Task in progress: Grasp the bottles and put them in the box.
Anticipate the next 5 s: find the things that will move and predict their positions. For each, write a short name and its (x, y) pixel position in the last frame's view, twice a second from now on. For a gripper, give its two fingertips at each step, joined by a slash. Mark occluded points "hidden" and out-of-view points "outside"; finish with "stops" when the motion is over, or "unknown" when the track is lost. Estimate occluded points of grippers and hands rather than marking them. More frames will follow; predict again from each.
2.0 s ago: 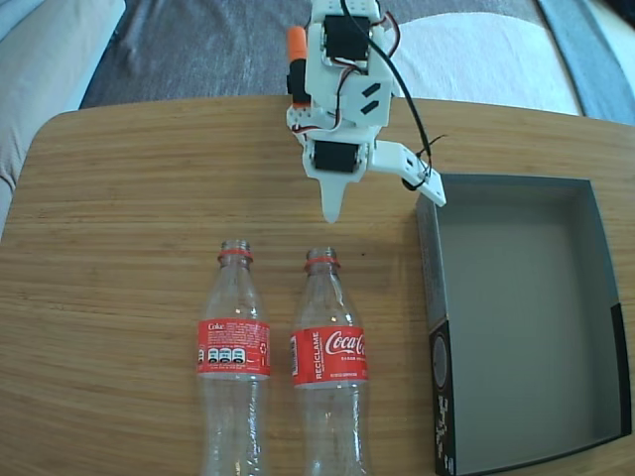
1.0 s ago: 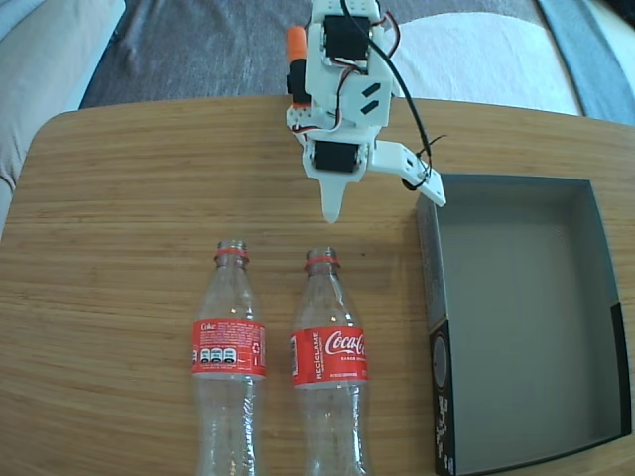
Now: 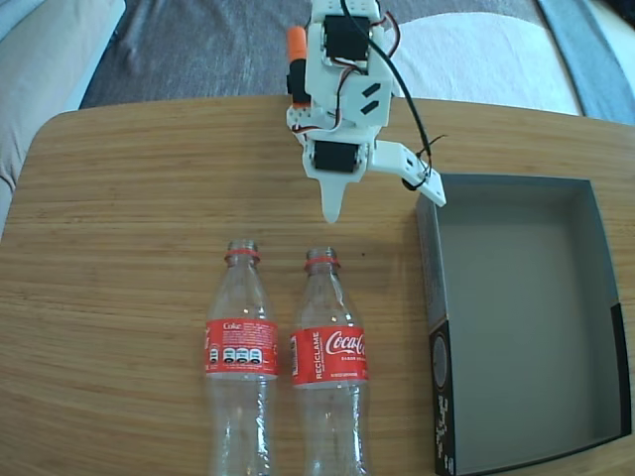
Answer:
clear Coke bottle with nutrition label: (241, 369) (234, 369) (224, 369) (238, 369) (230, 369) (221, 369) (232, 369) (240, 369) (231, 369) (226, 369) (232, 369)
gripper: (335, 217)/(335, 217) (335, 221)/(335, 222) (332, 232)/(332, 233) (340, 213)/(351, 215) (353, 216)/(403, 225) (352, 226)/(401, 236) (341, 242)/(409, 253) (326, 244)/(391, 254) (303, 252)/(367, 257) (300, 265)/(364, 267) (299, 267)/(362, 269)

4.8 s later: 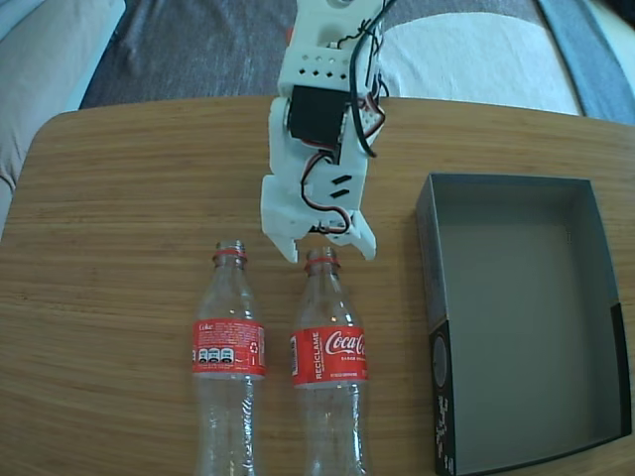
clear Coca-Cola bottle with logo label: (330, 375) (330, 375) (327, 379) (325, 382) (321, 385) (314, 385) (315, 395) (331, 385) (372, 360) (471, 339) (515, 326)
clear Coke bottle with nutrition label: (228, 369) (238, 369) (237, 369) (235, 369) (230, 369) (213, 367) (217, 368) (239, 371) (233, 370) (207, 368) (211, 368)
gripper: (301, 261)/(364, 263) (299, 275)/(360, 280) (300, 272)/(360, 277) (296, 285)/(322, 291) (297, 284)/(322, 291) (288, 284)/(313, 294) (305, 293)/(332, 302) (314, 287)/(342, 297) (343, 249)/(374, 259) (424, 215)/(458, 223) (492, 179)/(522, 183)

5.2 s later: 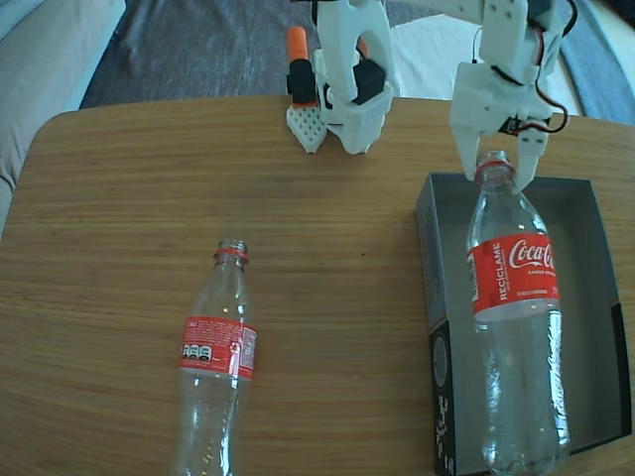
clear Coca-Cola bottle with logo label: (517, 322) (527, 326) (503, 326) (496, 329) (497, 332) (498, 334) (499, 336) (500, 336) (485, 337) (496, 336) (491, 336)
clear Coke bottle with nutrition label: (216, 368) (243, 371) (228, 369) (221, 369) (237, 370) (235, 370) (228, 369) (238, 371) (229, 369) (223, 369) (232, 370)
gripper: (477, 182)/(506, 189) (484, 195)/(511, 200) (465, 199)/(491, 206) (462, 204)/(487, 211) (461, 210)/(486, 216) (460, 210)/(485, 216) (461, 209)/(509, 226) (464, 232)/(517, 256) (408, 208)/(468, 235) (311, 193)/(371, 211) (261, 213)/(318, 233)

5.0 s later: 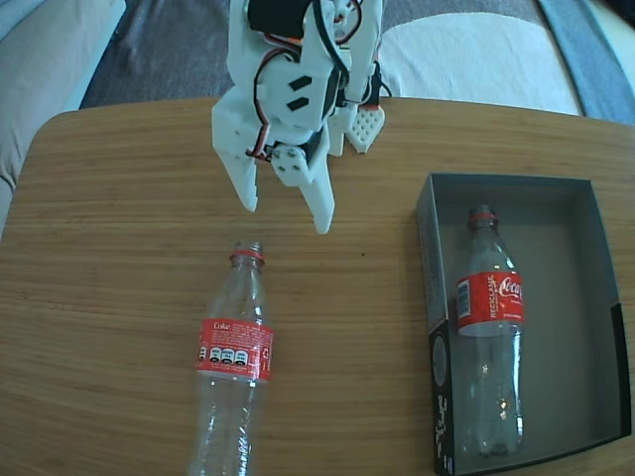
gripper: (259, 215)/(315, 235) (229, 234)/(280, 259) (225, 244)/(274, 270) (217, 247)/(265, 273) (213, 254)/(265, 277) (244, 268)/(307, 285) (249, 260)/(308, 276) (227, 266)/(283, 287) (214, 275)/(273, 298) (195, 278)/(255, 304) (224, 283)/(287, 299)

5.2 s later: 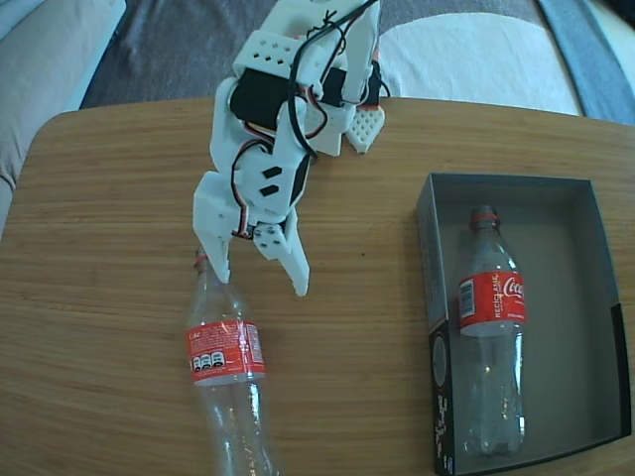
clear Coke bottle with nutrition label: (229, 372) (239, 370) (248, 368) (232, 371) (235, 370) (250, 368) (235, 370) (239, 369) (243, 369) stops
gripper: (231, 284)/(293, 298) (230, 281)/(292, 296) (178, 276)/(240, 303) (165, 265)/(223, 295) (167, 241)/(225, 265) (182, 254)/(244, 269) (212, 272)/(276, 275) (200, 278)/(262, 282) (184, 265)/(244, 270) (212, 278)/(272, 275) (217, 292)/(274, 289)

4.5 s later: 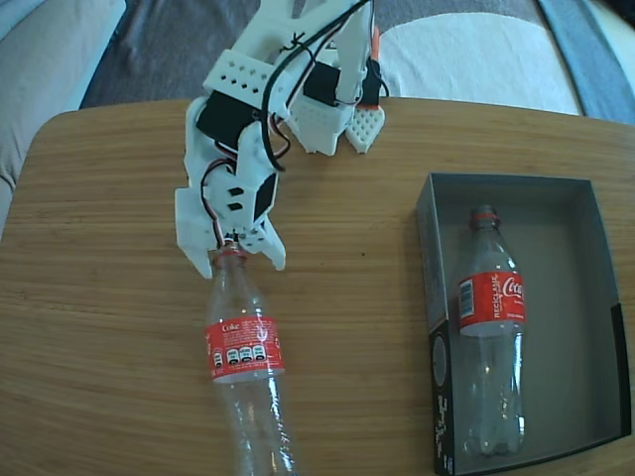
clear Coke bottle with nutrition label: (248, 368) (245, 369) (233, 373) (221, 378) (242, 376) (351, 358) (479, 316) (562, 283) (571, 275) (587, 283) (602, 295)
gripper: (214, 278)/(273, 276) (217, 293)/(274, 289) (214, 293)/(232, 292) (199, 306)/(219, 306) (261, 271)/(283, 276) (379, 243)/(403, 250) (508, 195)/(531, 198) (522, 158)/(542, 161) (542, 152)/(561, 152) (549, 193)/(568, 196) (567, 186)/(584, 187)

